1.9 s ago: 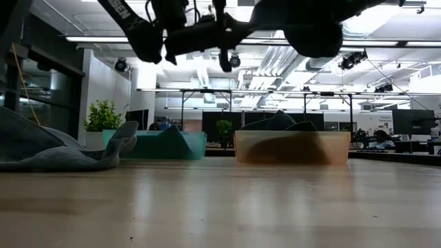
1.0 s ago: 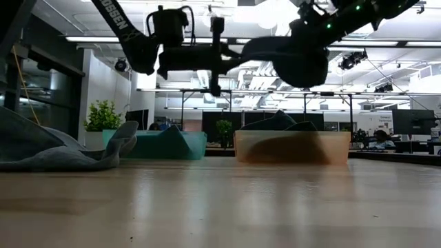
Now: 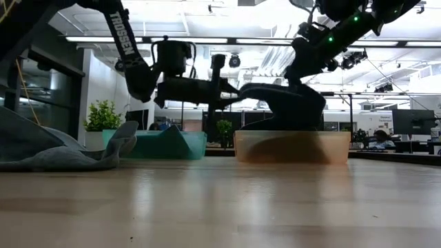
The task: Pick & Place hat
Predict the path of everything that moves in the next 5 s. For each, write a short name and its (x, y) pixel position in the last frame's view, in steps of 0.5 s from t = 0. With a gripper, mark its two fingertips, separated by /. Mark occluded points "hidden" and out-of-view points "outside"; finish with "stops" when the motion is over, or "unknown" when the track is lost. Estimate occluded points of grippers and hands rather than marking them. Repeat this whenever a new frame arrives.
dark navy cap: (286, 105) (284, 86) (284, 80) (284, 74) (283, 70) (283, 70) (288, 76) (291, 83) (290, 93) (288, 109) (288, 127)
robot's left gripper: (246, 95)/(246, 93) (245, 87)/(245, 86) (245, 81)/(245, 81) (245, 76)/(245, 76) (244, 70)/(244, 70) (245, 71)/(245, 69) (247, 75)/(246, 62) (234, 75)/(232, 60) (236, 42)/(230, 26) outside outside
robot's right gripper: (284, 76)/(291, 78) (291, 41)/(295, 46) (309, 45)/(304, 46) (295, 75)/(292, 71) (286, 77)/(285, 72) (286, 77)/(286, 77) (291, 81)/(291, 81) (299, 85)/(299, 85) (290, 80)/(290, 80) (291, 107)/(291, 107) (295, 130)/(295, 130)

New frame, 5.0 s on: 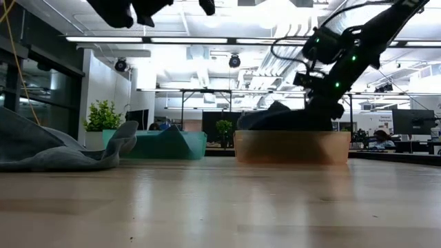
robot's left gripper: outside outside outside outside outside outside (219, 43)/(225, 25) (143, 77)/(156, 72) (88, 88)/(104, 87) (45, 119)/(65, 119) (27, 120)/(49, 120)
robot's right gripper: (295, 130)/(295, 130) (297, 141)/(297, 141) (298, 142)/(298, 142) (297, 141)/(299, 142) (295, 117)/(299, 120) (296, 104)/(300, 108) (301, 78)/(302, 85) (314, 34)/(313, 44) outside/(315, 9) outside outside/(310, 9)

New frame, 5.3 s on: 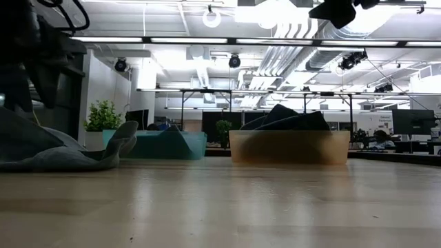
gray cap: (56, 143) (56, 143) (56, 143) (56, 143) (56, 143) (69, 137) (130, 104) (192, 72) (217, 53) (225, 51) (229, 43)
robot's left gripper: (31, 110)/(51, 107) (24, 101)/(43, 94) (19, 118)/(45, 117) (43, 126)/(67, 127) (36, 139)/(61, 139) (47, 140)/(54, 140) (86, 134)/(87, 134) (167, 77)/(167, 77) (183, 65)/(183, 64) (194, 55)/(194, 55) (195, 53)/(195, 52)
robot's right gripper: outside/(310, 14) (322, 1)/(308, 17) (323, 2)/(309, 17) (327, 5)/(311, 19) (330, 5)/(313, 20) (330, 6)/(314, 21) (331, 7)/(314, 23) (332, 21)/(313, 29) (282, 23)/(282, 37) (263, 41)/(269, 54) (249, 45)/(256, 60)

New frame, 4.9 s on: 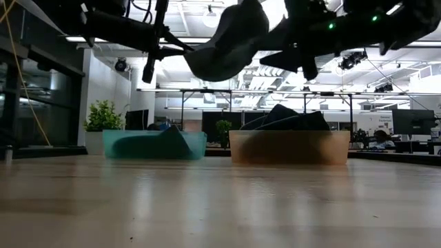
gray cap: (229, 43) (229, 43) (231, 44) (260, 50) (289, 57) (303, 44) (306, 28) (307, 27) (307, 26) (306, 27) (305, 29)
robot's left gripper: (195, 52)/(195, 52) (195, 51)/(195, 51) (195, 51)/(195, 50) (195, 52)/(197, 45) (195, 53)/(196, 47) (198, 67)/(200, 62) (222, 57)/(222, 51) (248, 52)/(249, 39) (263, 59)/(266, 46) (270, 52)/(272, 44) (270, 54)/(270, 54)
robot's right gripper: (252, 46)/(259, 59) (237, 37)/(243, 52) (239, 50)/(241, 53) (240, 58)/(240, 58) (270, 42)/(270, 42) (303, 17)/(303, 17) outside outside outside outside outside

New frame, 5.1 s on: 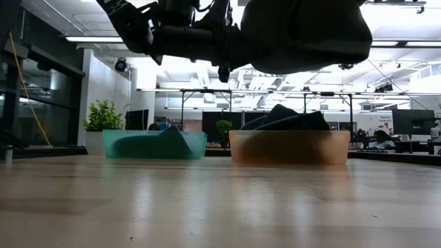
gray cap: (305, 30) (301, 32) (292, 45) (271, 57) (225, 71) (198, 91) (182, 107) (174, 115) (170, 117) (166, 122) (165, 123)
robot's left gripper: (270, 54)/(270, 54) (267, 60)/(267, 59) (261, 68)/(261, 67) (242, 67)/(242, 66) (195, 73)/(195, 72) (174, 87)/(174, 87) (161, 104)/(161, 104) (151, 109)/(152, 109) (147, 111)/(148, 111) (144, 121)/(145, 120) (143, 121)/(144, 120)
robot's right gripper: outside outside/(303, 4) outside/(308, 10) (328, 14)/(330, 22) (331, 22)/(333, 30) (329, 25)/(331, 33) (325, 33)/(327, 39) stops

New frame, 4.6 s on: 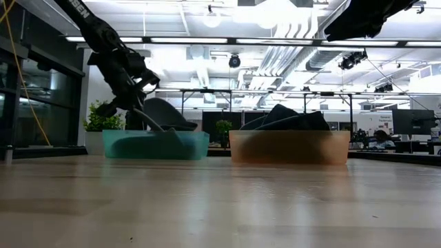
gray cap: (165, 123) (165, 123) (163, 124) (162, 127) (161, 129) stops
robot's left gripper: (144, 121)/(145, 121) (143, 120)/(145, 120) (139, 125)/(146, 122) (133, 130)/(151, 121) (130, 115)/(147, 112) (168, 92)/(180, 90) (183, 93)/(192, 87) (147, 78)/(149, 64) (133, 71)/(132, 57) (121, 72)/(115, 57) (120, 75)/(114, 61)
robot's right gripper: (325, 33)/(327, 39) (325, 32)/(327, 39) (325, 34)/(328, 40) (326, 35)/(328, 41) (327, 38)/(330, 44) (327, 38)/(328, 45) (333, 68)/(331, 74) (345, 49)/(342, 58) (348, 40)/(342, 51) (343, 35)/(338, 47) (338, 52)/(337, 60)

